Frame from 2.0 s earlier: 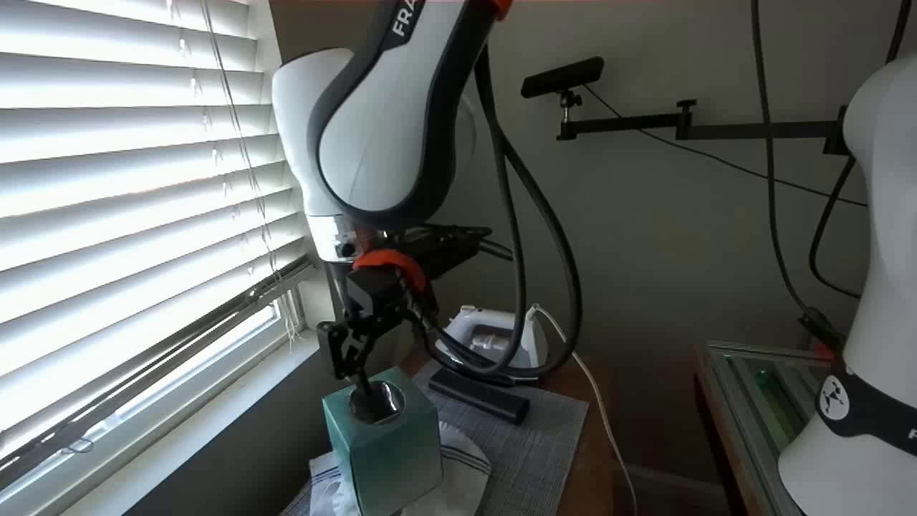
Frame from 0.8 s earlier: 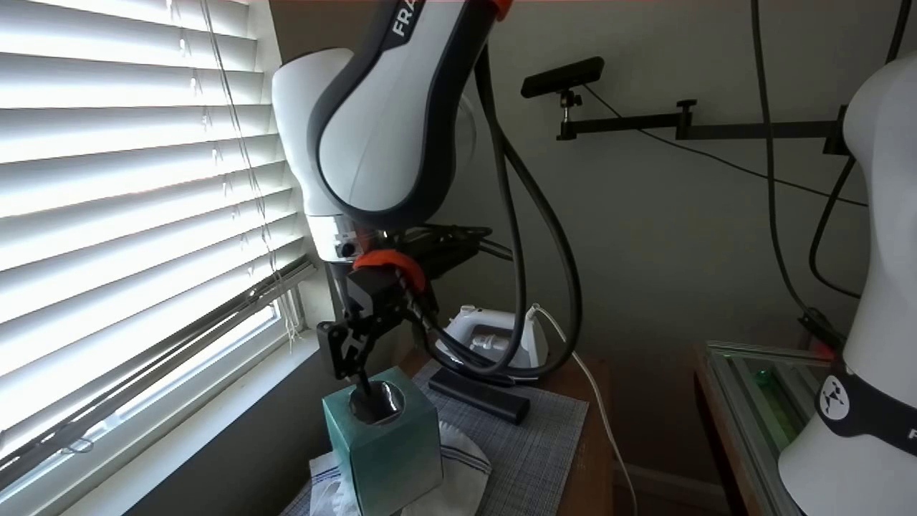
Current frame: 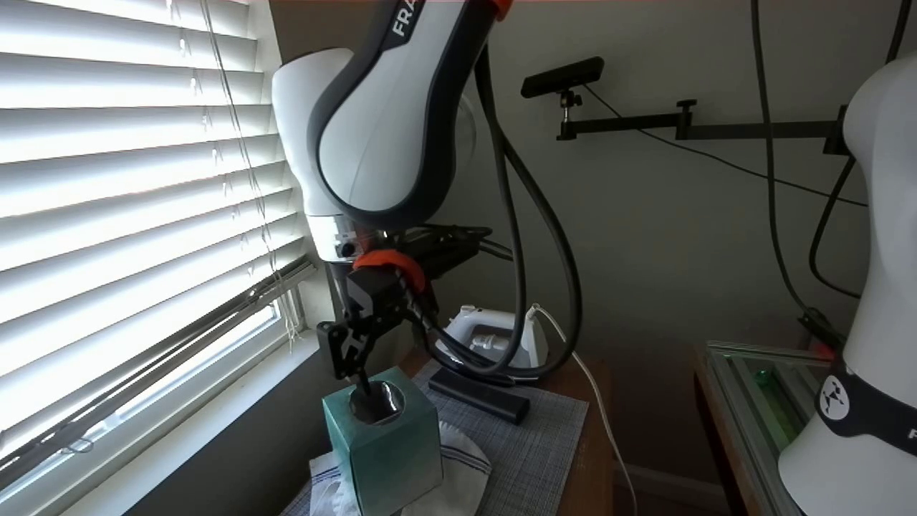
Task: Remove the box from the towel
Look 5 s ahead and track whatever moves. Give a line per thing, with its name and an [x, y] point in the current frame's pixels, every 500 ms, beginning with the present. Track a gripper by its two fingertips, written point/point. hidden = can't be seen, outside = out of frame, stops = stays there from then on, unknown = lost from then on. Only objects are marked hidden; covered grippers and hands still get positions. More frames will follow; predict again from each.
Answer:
gripper: [420, 350]/[367, 389] [420, 350]/[367, 389] [436, 336]/[397, 377] [428, 354]/[406, 400] [421, 380]/[428, 426] [394, 376]/[399, 421] [383, 382]/[381, 429] [366, 408]/[378, 452] [382, 427]/[399, 467] [394, 459]/[404, 481] [394, 465]/[395, 468]

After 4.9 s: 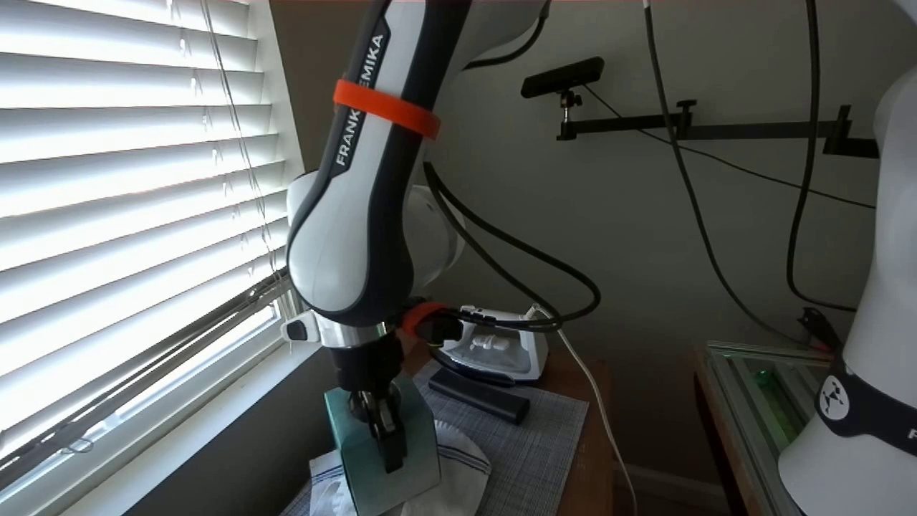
teal tissue box: [383, 441] [374, 444] [364, 455] [379, 496] [401, 511] hidden hidden hidden hidden hidden hidden
gripper: [394, 464]/[396, 469] [391, 468]/[392, 471] [385, 473]/[387, 476] outside outside outside outside outside outside outside outside

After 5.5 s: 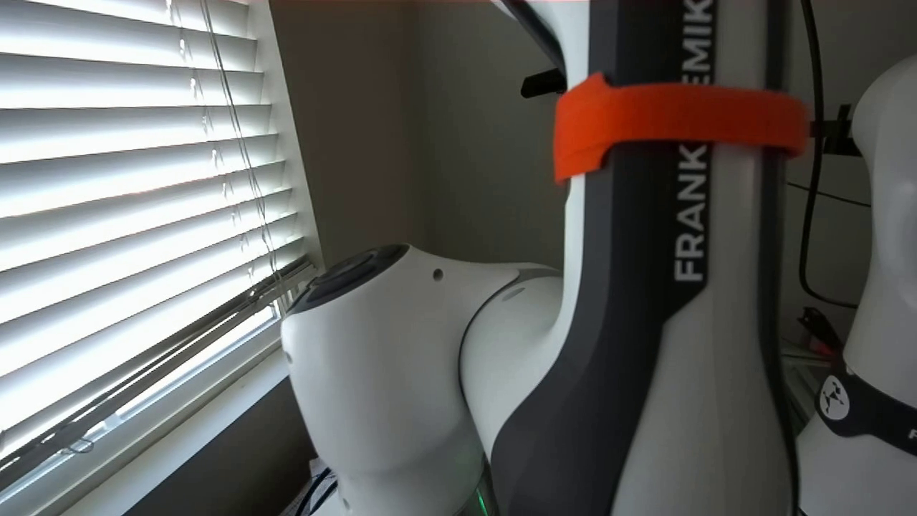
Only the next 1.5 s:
gripper: outside outside outside [359, 421]/[422, 488]

